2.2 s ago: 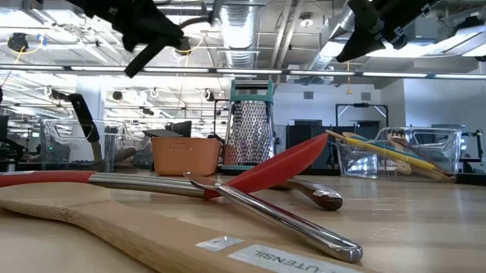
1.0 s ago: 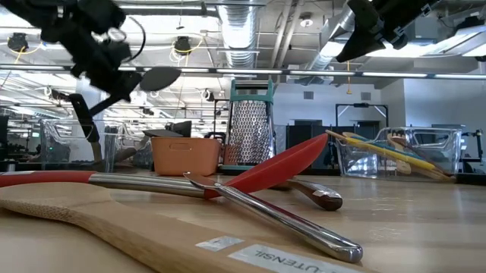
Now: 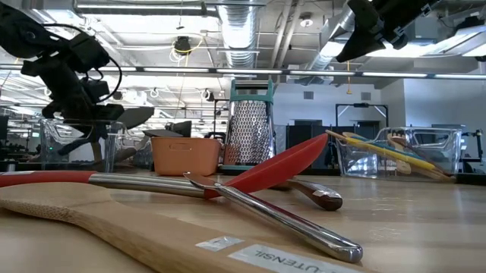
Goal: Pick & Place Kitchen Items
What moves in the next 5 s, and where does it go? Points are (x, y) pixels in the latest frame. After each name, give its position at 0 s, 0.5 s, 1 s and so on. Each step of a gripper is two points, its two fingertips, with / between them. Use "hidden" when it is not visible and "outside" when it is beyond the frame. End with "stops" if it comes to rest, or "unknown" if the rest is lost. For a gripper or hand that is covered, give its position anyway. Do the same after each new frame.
black serving spoon: (109, 128) (99, 147) stops
robot's left gripper: (98, 136)/(103, 137) (95, 135)/(107, 136) (107, 125)/(117, 125) (146, 85)/(146, 85) (170, 51)/(170, 51) (202, 35)/(202, 35) (239, 28)/(239, 28) (248, 49)/(248, 49) (207, 66)/(207, 66) outside outside
robot's right gripper: (338, 60)/(338, 60) (338, 60)/(338, 60) (340, 61)/(340, 61) (340, 61)/(340, 61) (339, 61)/(339, 61) (339, 61)/(339, 61) (339, 61)/(340, 61) (339, 61)/(339, 61) (332, 51)/(332, 51) (333, 53)/(333, 53) (336, 58)/(336, 58)

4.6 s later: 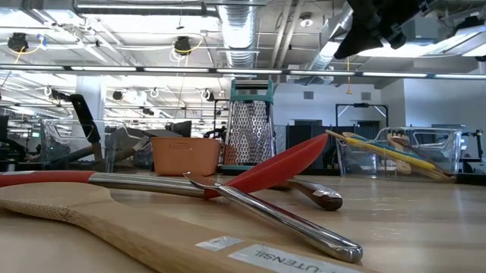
silver table knife: (273, 214) (273, 214) (273, 214) (273, 214) (273, 214) (274, 214) (276, 215) (277, 216) (274, 209) (270, 201) (269, 200)
robot's left gripper: outside outside outside (270, 58)/(270, 58) (250, 138)/(250, 138) (227, 155)/(227, 155) (237, 170)/(226, 170) (243, 196)/(223, 198) (227, 212)/(209, 213) (214, 214)/(213, 214) (215, 206)/(213, 206)
robot's right gripper: (335, 56)/(335, 56) (336, 59)/(336, 59) (338, 66)/(338, 66) stops

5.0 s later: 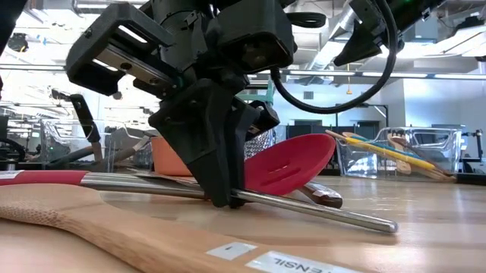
silver table knife: (269, 200) hidden hidden hidden hidden (193, 86) (187, 112) (188, 118) hidden hidden hidden
robot's left gripper: (215, 206)/(213, 206) (256, 44)/(255, 43) outside outside (216, 32)/(216, 32) (203, 84)/(204, 84) (194, 106)/(195, 106) (198, 126)/(199, 126) (196, 150)/(197, 150) (194, 149)/(199, 148) (210, 117)/(215, 114)

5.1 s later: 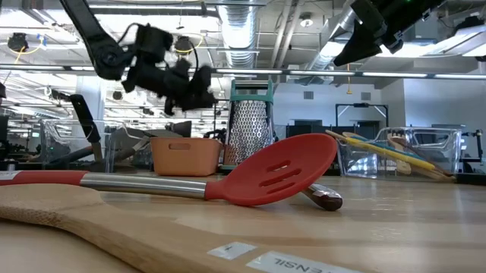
robot's left gripper: (213, 106)/(218, 103) (221, 22)/(223, 15) outside outside outside outside (222, 40)/(221, 40) (205, 109)/(205, 109) (227, 74)/(227, 74) (211, 117)/(211, 117) (156, 143)/(156, 143)

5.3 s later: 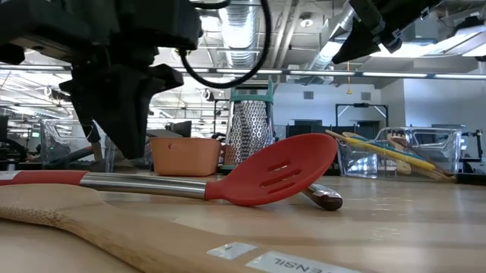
red slotted spoon with steel shaft: (175, 183) (175, 183) (175, 183) (171, 181) (172, 165) (183, 108) (200, 35) (215, 16) (237, 11) (266, 16) (266, 4)
dark brown wooden spoon: (302, 189) (302, 189) (302, 189) (302, 189) (307, 188) (312, 188) stops
robot's left gripper: (134, 156)/(134, 156) (125, 145)/(122, 145) (113, 162)/(92, 160) (104, 191)/(83, 193) (109, 197)/(106, 197) (150, 101)/(149, 100) (184, 40)/(184, 40) (212, 20)/(212, 20) (234, 12)/(235, 11) (265, 18)/(265, 17) (267, 2)/(267, 1)
robot's right gripper: (334, 61)/(334, 61) (334, 61)/(334, 61) (334, 61)/(334, 61) (334, 61)/(334, 61) (334, 61)/(334, 61) (334, 61)/(334, 61) (334, 61)/(334, 61) (328, 56)/(328, 56) outside outside outside

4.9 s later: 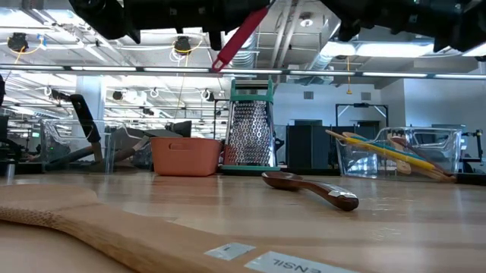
red slotted spoon with steel shaft: (266, 5) (267, 4) (292, 5) (305, 19) (306, 16) (306, 15) (306, 14) (305, 15) (306, 17) (327, 32) (348, 47)
robot's left gripper: (266, 3)/(267, 3) (267, 0)/outside (290, 2)/(290, 1) (303, 15)/(304, 14) (304, 13)/(304, 12) (304, 12)/(304, 12) (303, 13)/(304, 12) (301, 22)/(306, 6) (300, 24)/(307, 3) stops
robot's right gripper: outside outside/(310, 3) outside/(309, 4) outside/(310, 2) outside outside outside outside outside (315, 4)/(314, 7) (346, 29)/(348, 31)

